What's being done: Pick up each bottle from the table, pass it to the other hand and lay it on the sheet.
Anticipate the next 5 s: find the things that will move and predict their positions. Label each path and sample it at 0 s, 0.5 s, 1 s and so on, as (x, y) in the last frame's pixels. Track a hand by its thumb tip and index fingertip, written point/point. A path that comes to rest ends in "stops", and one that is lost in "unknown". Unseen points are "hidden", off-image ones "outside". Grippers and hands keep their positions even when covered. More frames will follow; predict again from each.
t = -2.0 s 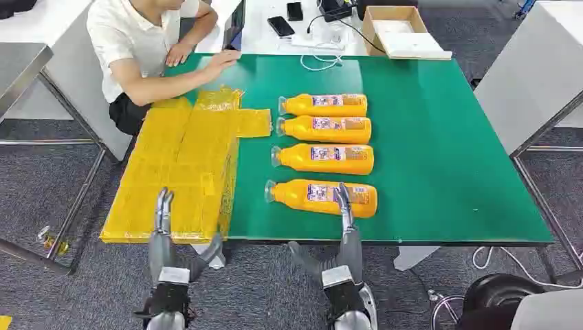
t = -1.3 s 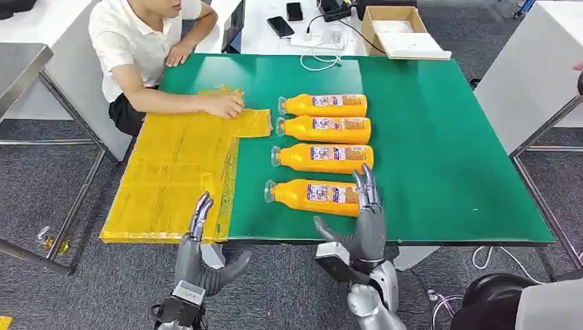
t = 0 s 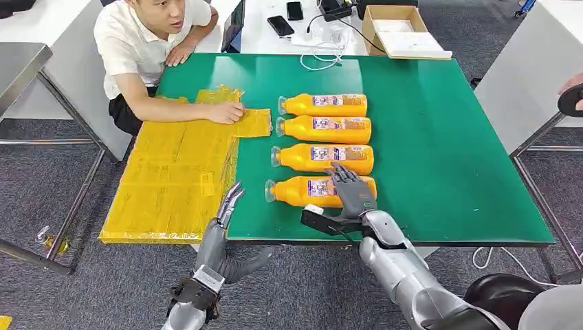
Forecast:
orange detergent bottle: (323, 191) (323, 191) (323, 191) (325, 192) (328, 193) (320, 191) (312, 190) (246, 225) (241, 229) (238, 232) (238, 232)
left robot hand: (271, 253)/(243, 189) (269, 249)/(241, 189) (268, 250)/(241, 189) (267, 248)/(239, 188) (266, 246)/(235, 187) (261, 246)/(236, 193) (256, 245)/(238, 199) (255, 246)/(232, 195) (255, 244)/(232, 191) (254, 238)/(239, 193) (251, 237)/(239, 195)
right robot hand: (312, 213)/(328, 170) (308, 209)/(326, 167) (308, 208)/(327, 169) (313, 208)/(329, 174) (319, 208)/(332, 179) (318, 212)/(328, 179) (317, 217)/(323, 179) (258, 256)/(261, 210) (252, 262)/(255, 216) (245, 264)/(253, 218) (243, 264)/(250, 211)

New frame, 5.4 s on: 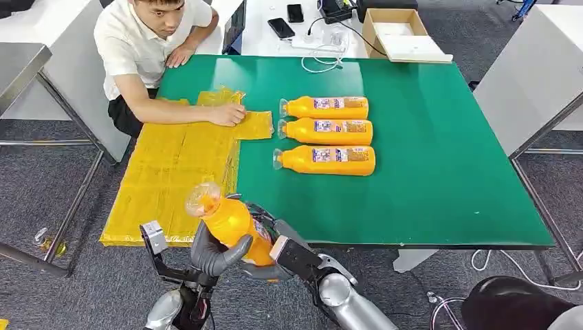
orange detergent bottle: (237, 232) (244, 230) (178, 226) (146, 220) (179, 211) (194, 201) stops
orange detergent bottle: (325, 160) (325, 160) (325, 160) (325, 160) (325, 160) (325, 160) (325, 160) (325, 160) (326, 169) (327, 178) (330, 188)
left robot hand: (250, 237)/(239, 196) (261, 237)/(244, 194) (206, 232)/(178, 198) (179, 233)/(159, 187) (205, 228)/(211, 190) (219, 217)/(226, 183) (222, 214)/(227, 167) (230, 214)/(234, 167) (220, 221)/(205, 174) (210, 227)/(176, 182) (206, 231)/(160, 186)
right robot hand: (240, 264)/(248, 206) (242, 268)/(255, 202) (281, 273)/(281, 205) (314, 257)/(308, 194) (302, 253)/(287, 191) (291, 253)/(276, 192) (287, 251)/(272, 191) (288, 251)/(273, 191) (296, 250)/(306, 192) (304, 249)/(338, 193) (321, 242)/(365, 190)
human hand (man in white shirt) on the left: (242, 107)/(246, 112) (242, 107)/(246, 112) (242, 107)/(246, 112) (242, 107)/(246, 112) (242, 107)/(246, 112) (243, 108)/(247, 114) (242, 108)/(246, 114) (242, 108)/(246, 114) (258, 132)/(261, 139) (274, 155)/(275, 164) (282, 168)/(284, 179)
human hand with red bracelet: outside outside outside (576, 80)/(556, 90) (548, 77)/(529, 88) (528, 89)/(507, 102) (553, 73)/(535, 86) outside outside outside outside

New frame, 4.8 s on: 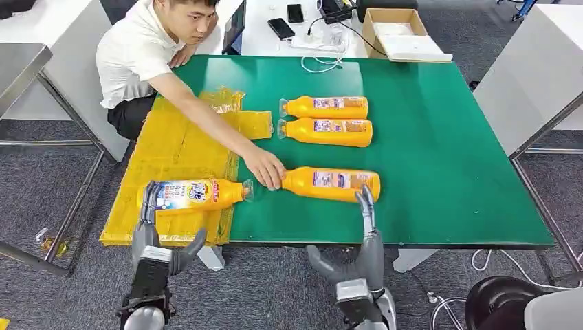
orange detergent bottle: (193, 196) (193, 196) (192, 188) (200, 141) (213, 90) (214, 92) (216, 93) (216, 92) stops
orange detergent bottle: (328, 184) (334, 193) (338, 198) (337, 197) (335, 195) (337, 194) (345, 190) (316, 197) (279, 207) (241, 217) (226, 229)
left robot hand: (204, 231)/(159, 186) (209, 232)/(163, 186) (217, 232)/(174, 184) (231, 229)/(192, 179) (242, 228)/(206, 176) (249, 227)/(215, 174) (251, 226)/(218, 173) (250, 230)/(219, 179) (249, 236)/(220, 188) (248, 242)/(221, 196) (245, 240)/(226, 191)
right robot hand: (309, 248)/(358, 193) (338, 233)/(375, 185) (354, 225)/(380, 180) (349, 222)/(370, 178) (344, 216)/(361, 173) (343, 212)/(359, 172) (349, 209)/(367, 178) (325, 224)/(340, 189) (293, 242)/(304, 201) (261, 261)/(269, 212) (238, 266)/(245, 217)
human hand (man in white shirt) on the left: (283, 170)/(284, 180) (279, 165)/(284, 177) (256, 163)/(261, 177) (231, 132)/(232, 145) (242, 94)/(240, 104) (245, 111)/(245, 118) (247, 113)/(247, 120) (246, 113)/(246, 119) (245, 111)/(246, 117) stops
human hand with black controller: outside outside (577, 102)/(563, 86) (567, 110)/(544, 97) (554, 119)/(539, 103) (542, 127)/(535, 108) (543, 131)/(540, 114) outside outside outside outside

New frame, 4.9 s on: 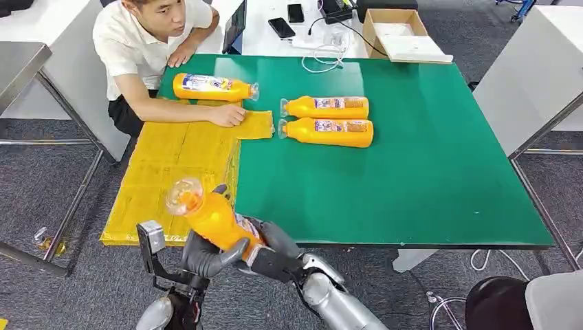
orange detergent bottle: (228, 229) (221, 229) (216, 230) (167, 211) (178, 206) (200, 191) (206, 186) (212, 188) (218, 194) stops
left robot hand: (246, 240)/(224, 187) (242, 239)/(235, 206) (238, 239)/(228, 210) (195, 217)/(155, 192) (193, 222)/(171, 186) (211, 206)/(206, 171) (216, 201)/(216, 166) (220, 199)/(221, 164) (225, 199)/(224, 161) (229, 195)/(213, 156) (231, 197)/(203, 155)
right robot hand: (239, 266)/(246, 217) (233, 265)/(242, 217) (226, 278)/(230, 212) (237, 281)/(231, 222) (246, 269)/(252, 210) (226, 283)/(238, 213) (221, 286)/(233, 213) (221, 284)/(222, 210) (229, 279)/(212, 209) (242, 276)/(228, 218) (262, 270)/(255, 223)
human hand with red bracelet: outside outside outside outside (556, 92)/(537, 108) (519, 99)/(502, 117) (505, 112)/(491, 131) (512, 112)/(498, 130) (519, 106)/(506, 122) outside outside

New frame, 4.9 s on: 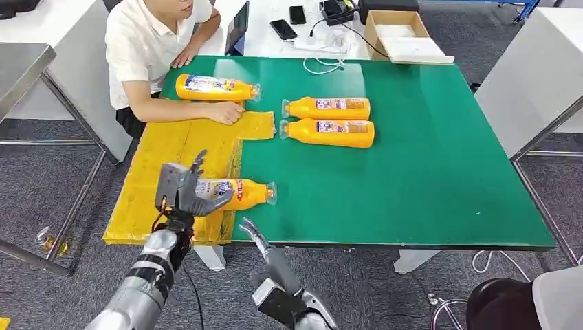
orange detergent bottle: (218, 194) (218, 194) (218, 194) (216, 182) (212, 151) (209, 122) (211, 104) stops
orange detergent bottle: (328, 132) (335, 153) (341, 173) (346, 185) (346, 186) (347, 187) (347, 187) (347, 187) (344, 187) (335, 186) (321, 184)
left robot hand: (232, 192)/(205, 151) (228, 214)/(196, 170) (223, 235)/(186, 189) (224, 248)/(185, 198) (232, 249)/(195, 194) (242, 246)/(208, 187) (256, 232)/(226, 170) (260, 231)/(232, 170) (263, 236)/(237, 175) (263, 240)/(239, 180) (261, 240)/(237, 182)
right robot hand: (252, 273)/(240, 226) (298, 255)/(314, 210) (344, 236)/(387, 193) (371, 226)/(423, 183) (368, 227)/(404, 181) (365, 225)/(387, 178) (361, 211)/(379, 165) (353, 207)/(372, 165) (354, 206)/(372, 171) (351, 210)/(363, 176) (342, 215)/(351, 179)
human hand (man in white shirt) on the left: (241, 107)/(243, 113) (267, 133)/(266, 141) (293, 160)/(288, 170) (294, 166)/(288, 177) (258, 140)/(253, 153) (230, 116)/(227, 130) (232, 97)/(230, 110) (238, 118)/(241, 127) (241, 134)/(244, 140) stops
human hand (man in white shirt) on the right: (176, 57)/(172, 67) (182, 52)/(177, 63) (188, 47)/(183, 60) (188, 46)/(183, 60) (181, 51)/(177, 62) (176, 55)/(172, 65) (180, 53)/(177, 65) stops
human hand with black controller: outside outside outside outside outside (565, 79)/(546, 69) (548, 85)/(528, 75) (529, 101)/(518, 87) (527, 102)/(521, 86) (529, 100)/(527, 85) outside

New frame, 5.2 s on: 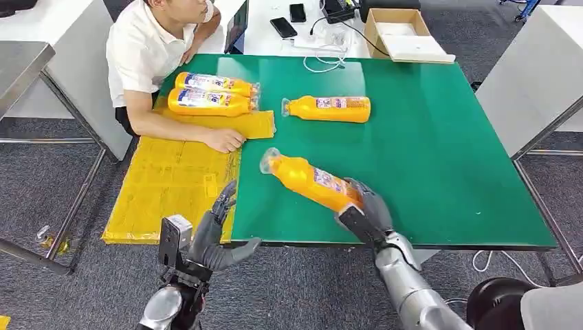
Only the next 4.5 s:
orange detergent bottle: (316, 183) (275, 184) (234, 195) (216, 202) (207, 208) (210, 211) (198, 215) (190, 212) (193, 197) (198, 190)
left robot hand: (260, 240)/(236, 182) (257, 242)/(233, 189) (251, 230)/(214, 187) (248, 222)/(213, 166) (231, 219)/(226, 183) (231, 222)/(223, 190) (216, 229)/(193, 194) (209, 228)/(180, 192) (208, 215)/(195, 178) (210, 207)/(208, 170)
right robot hand: (338, 217)/(346, 180) (299, 218)/(306, 176) (264, 228)/(268, 183) (248, 237)/(251, 190) (240, 244)/(243, 194) (233, 260)/(236, 196) (245, 280)/(251, 212) (258, 289)/(256, 220) (241, 296)/(238, 221) (222, 298)/(225, 221)
human hand with red bracelet: outside outside outside outside outside outside outside (519, 98)/(499, 114) (494, 104)/(475, 120) (489, 111)/(472, 128)

